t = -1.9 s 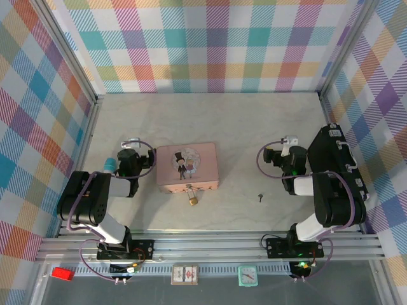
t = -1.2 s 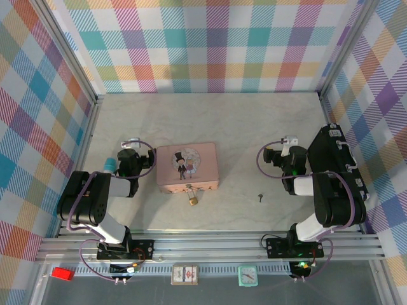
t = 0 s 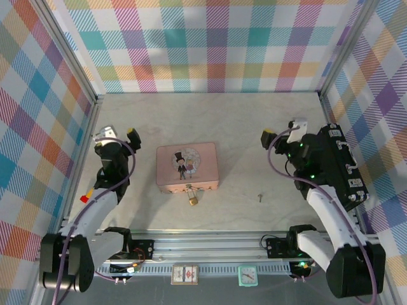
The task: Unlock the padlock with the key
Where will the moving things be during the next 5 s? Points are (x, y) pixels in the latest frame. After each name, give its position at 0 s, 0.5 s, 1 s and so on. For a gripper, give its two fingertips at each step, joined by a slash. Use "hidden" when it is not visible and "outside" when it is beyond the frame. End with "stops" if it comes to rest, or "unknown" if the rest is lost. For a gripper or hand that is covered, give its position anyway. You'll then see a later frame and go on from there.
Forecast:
small metal key: (260, 198) (260, 198) (260, 198) (260, 198) (260, 198) (258, 196) (258, 196) (258, 196) (254, 189) (243, 170) (234, 157)
robot's left gripper: (106, 140)/(129, 131) (112, 157)/(132, 143) (134, 170)/(154, 163) (138, 176)/(158, 172) (138, 174)/(158, 171) (138, 174)/(158, 171) (138, 174)/(158, 171) (138, 174)/(158, 171) (138, 174)/(158, 171) (174, 157)/(192, 160) (212, 148)/(226, 155)
robot's right gripper: (266, 130)/(288, 129) (261, 142)/(280, 147) (242, 183)/(263, 185) (248, 197)/(261, 197) (252, 198)/(261, 198) (246, 194)/(252, 195) (252, 190)/(260, 189) (256, 192)/(260, 192) (258, 190)/(258, 190) (245, 162)/(246, 162) (234, 151)/(234, 152)

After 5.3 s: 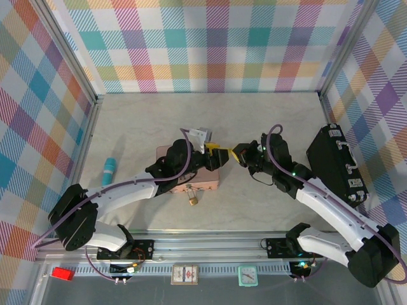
small metal key: (229, 149) (233, 149) (233, 149) (234, 149) (235, 149) (236, 150) (236, 150) (235, 150) hidden hidden (214, 171)
robot's left gripper: (220, 147)/(230, 151) (227, 148)/(231, 149) (229, 148)/(233, 150) (230, 150)/(234, 152) (232, 151)/(234, 152) (232, 151)/(234, 152) (231, 153)/(234, 154) (233, 154)/(233, 155) (214, 144)/(215, 144) (203, 165)/(203, 165) (209, 171)/(209, 171)
robot's right gripper: (233, 150)/(233, 150) (235, 150)/(235, 150) (237, 149)/(237, 149) (237, 148)/(238, 149) (237, 148)/(238, 149) (238, 149)/(238, 150) (239, 149)/(239, 149) (238, 149)/(239, 150) (234, 148)/(249, 148) (226, 170)/(229, 158) (220, 177)/(219, 169)

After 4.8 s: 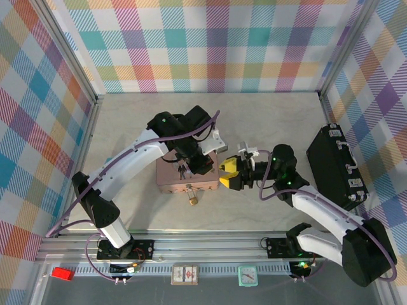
pink tin box: (188, 167) (188, 167) (188, 167) (188, 167) (188, 167) (188, 167) (188, 167) (187, 167) (188, 164) (192, 154) (195, 147)
small metal key: (214, 170) (215, 172) (215, 172) (216, 172) (216, 172) (226, 169) (235, 172) (234, 191) (230, 192) (232, 190) (233, 188)
robot's left gripper: (208, 170)/(208, 170) (210, 173)/(210, 173) (211, 173)/(211, 173) (213, 173)/(213, 173) (214, 172)/(214, 172) (212, 163)/(216, 170) (168, 176)/(183, 180) (171, 195)/(186, 194) (189, 189)/(204, 188) (202, 171)/(214, 169) (197, 178)/(208, 176)
robot's right gripper: (221, 178)/(220, 168) (218, 176)/(217, 169) (218, 175)/(218, 169) (218, 174)/(218, 170) (218, 173)/(218, 172) (222, 168)/(222, 168) (240, 176)/(240, 176) (235, 194)/(236, 194) (233, 193)/(233, 193) (234, 190)/(235, 190) (234, 188)/(234, 188)

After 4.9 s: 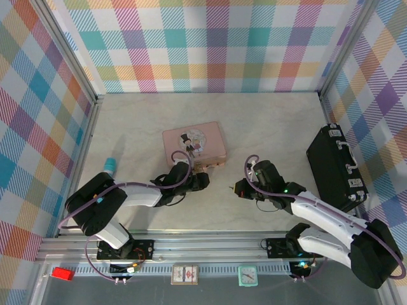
pink tin box: (195, 147) (195, 147) (195, 147) (195, 147) (196, 150) (196, 149) (196, 142) (196, 136) (196, 134) stops
brass padlock: hidden hidden (207, 174) (206, 177) (205, 180) (207, 178) (211, 168) (212, 162) (213, 160) (214, 158) (214, 157)
small metal key: (233, 188) (232, 186) (231, 185) (227, 187) (226, 189) (221, 186) (218, 179) (226, 168) (225, 166) stops
robot's left gripper: (194, 180)/(207, 178) (203, 173)/(211, 170) (207, 170)/(210, 169) (206, 171)/(208, 170) (206, 175)/(207, 174) (208, 173)/(209, 173) (212, 164)/(212, 163) (213, 158)/(213, 157) (214, 155)/(214, 154) stops
robot's right gripper: (234, 189)/(235, 189) (233, 187)/(234, 187) (232, 186)/(232, 186) (228, 187)/(228, 187) (227, 189)/(228, 189) (223, 185)/(223, 186) (221, 179)/(221, 179) (228, 168)/(228, 169) (226, 166)/(226, 166) stops

